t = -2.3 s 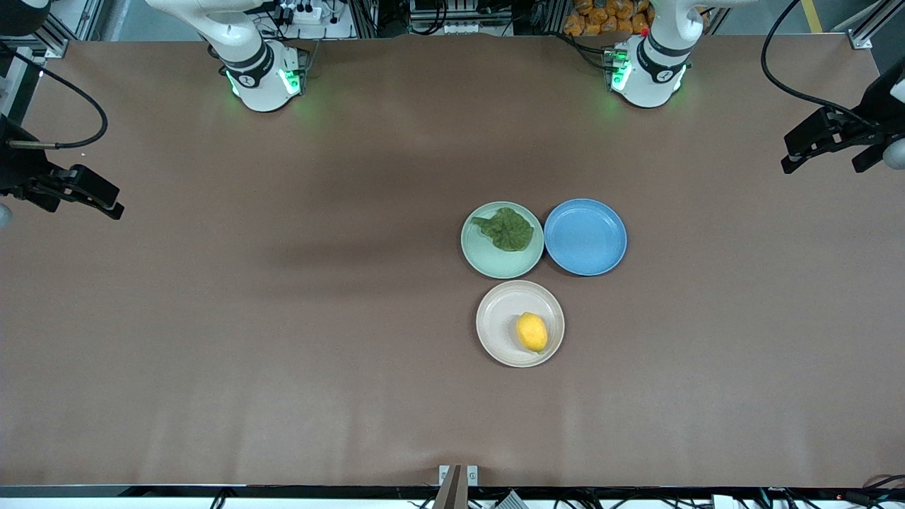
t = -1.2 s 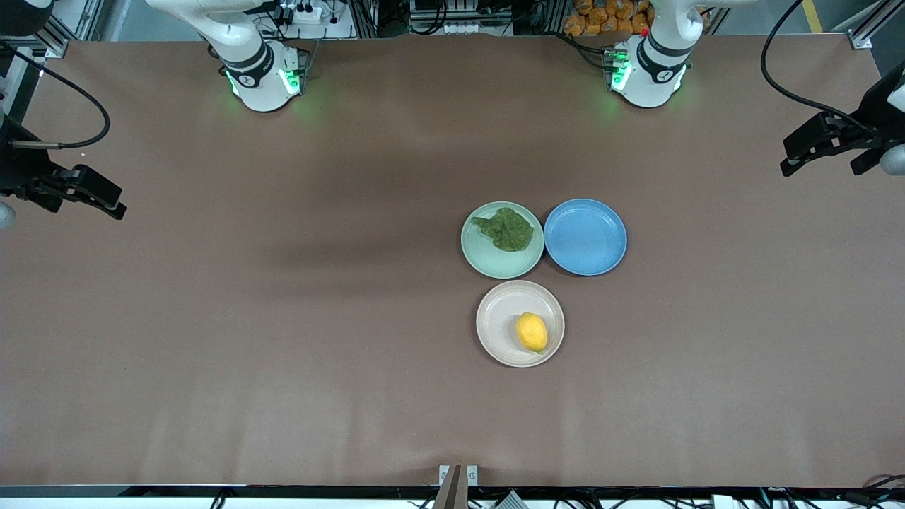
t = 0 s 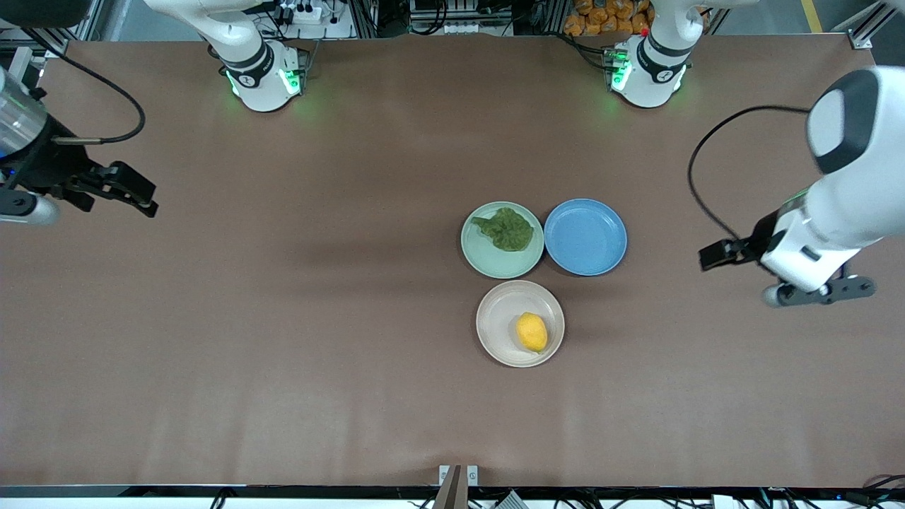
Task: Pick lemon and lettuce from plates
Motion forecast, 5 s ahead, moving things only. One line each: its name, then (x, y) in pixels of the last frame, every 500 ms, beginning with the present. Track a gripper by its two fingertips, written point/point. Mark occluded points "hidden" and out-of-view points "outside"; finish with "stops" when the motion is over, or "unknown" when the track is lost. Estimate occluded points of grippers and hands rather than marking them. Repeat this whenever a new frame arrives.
yellow lemon: (532, 332) (532, 332) (532, 332) (532, 332) (532, 332) (535, 336) (540, 342) (551, 348) (586, 338) (622, 316) (646, 294)
green lettuce leaf: (505, 229) (505, 229) (505, 229) (505, 229) (505, 229) (505, 229) (505, 229) (505, 229) (501, 236) (494, 246) (465, 241)
robot's left gripper: (703, 267)/(753, 261) (639, 313)/(682, 300) (582, 347)/(618, 330) (537, 345)/(573, 331) (524, 338)/(559, 325) (518, 337)/(552, 323) (519, 336)/(541, 324) (533, 350)/(556, 337) (580, 343)/(603, 329) (608, 320)/(632, 306) (637, 296)/(661, 282)
robot's right gripper: (95, 207)/(154, 212) (145, 203)/(202, 209) (238, 206)/(290, 219) (362, 209)/(406, 227) (441, 208)/(476, 226) (465, 210)/(497, 226) (473, 218)/(500, 232) (476, 225)/(501, 236) (491, 236)/(492, 236) (480, 250)/(480, 250) (447, 243)/(448, 244)

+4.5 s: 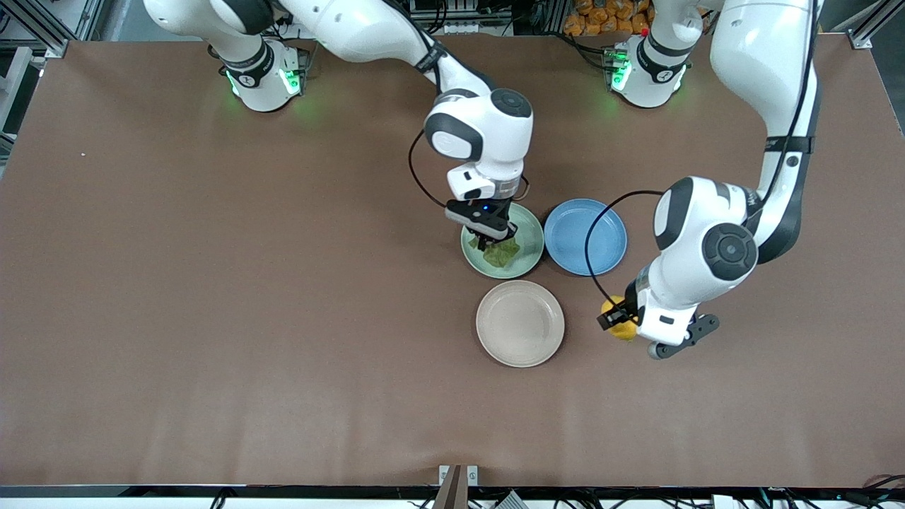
yellow lemon: (619, 318) (644, 296) (658, 278) (671, 273) (691, 284) (710, 282) (699, 284) stops
green lettuce leaf: (496, 246) (467, 242) (406, 241) (329, 238) (255, 226) (197, 237) (186, 261) (195, 271) (206, 279) stops
robot's left gripper: (606, 322)/(630, 308) (636, 298)/(659, 284) (641, 275)/(665, 263) (657, 272)/(682, 261) (676, 283)/(701, 273) (696, 281)/(721, 271) (692, 285)/(728, 273) (682, 278)/(720, 267) (695, 254)/(735, 242) (709, 258)/(753, 246) (735, 208)/(789, 204)
robot's right gripper: (481, 248)/(482, 248) (453, 244)/(454, 245) (379, 246)/(379, 246) (298, 256)/(299, 257) (220, 242)/(221, 242) (165, 252)/(166, 252) (154, 275)/(154, 276) (171, 290)/(172, 290) (182, 293)/(183, 293) (174, 294)/(175, 294) (174, 294)/(175, 294)

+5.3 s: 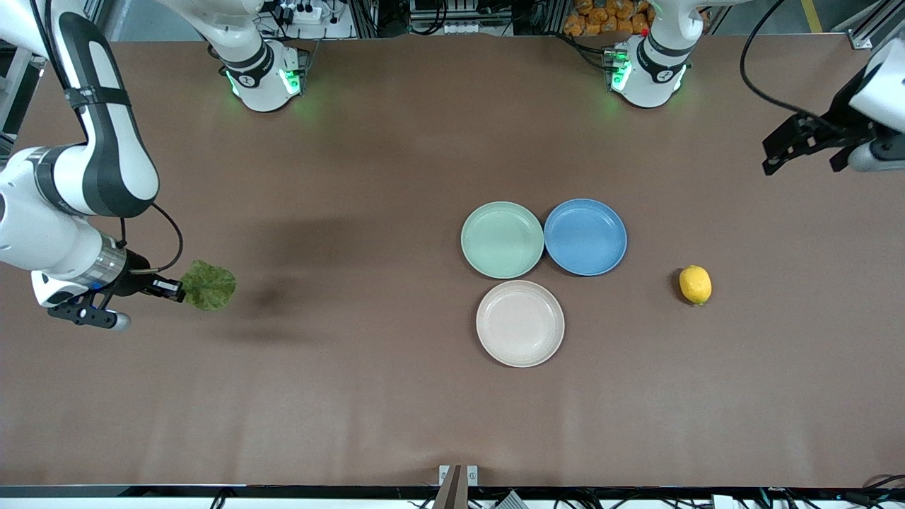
green lettuce leaf: (208, 286) (212, 293) (228, 307) (238, 317) (239, 322) stops
robot's right gripper: (179, 297)/(179, 297) (183, 305)/(184, 305) (202, 319)/(203, 319) (210, 328)/(211, 328) (209, 331)/(217, 333) (181, 332)/(213, 340) (162, 312)/(203, 317) (134, 281)/(184, 281) (86, 238)/(146, 234) (52, 173)/(117, 170) (41, 176)/(105, 170)

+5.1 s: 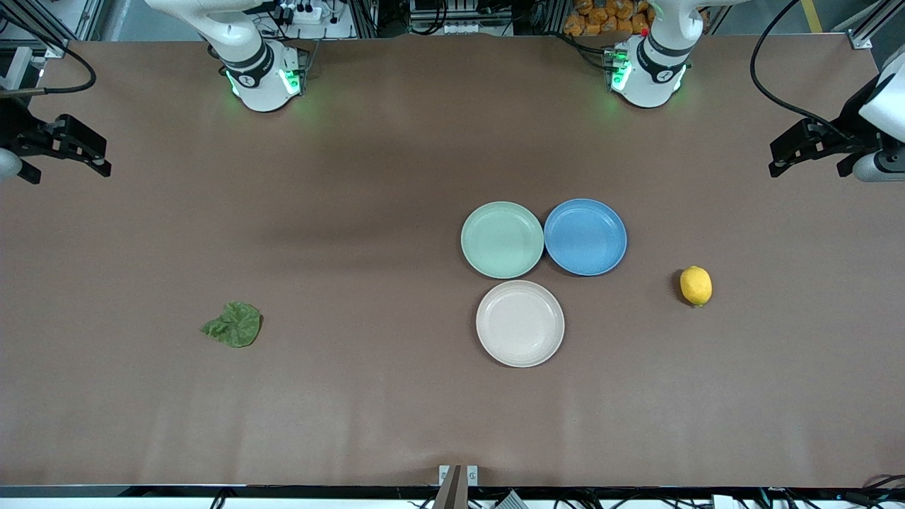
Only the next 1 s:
robot's right gripper: (43, 179)/(107, 172) (59, 193)/(122, 184) (59, 194)/(121, 185)

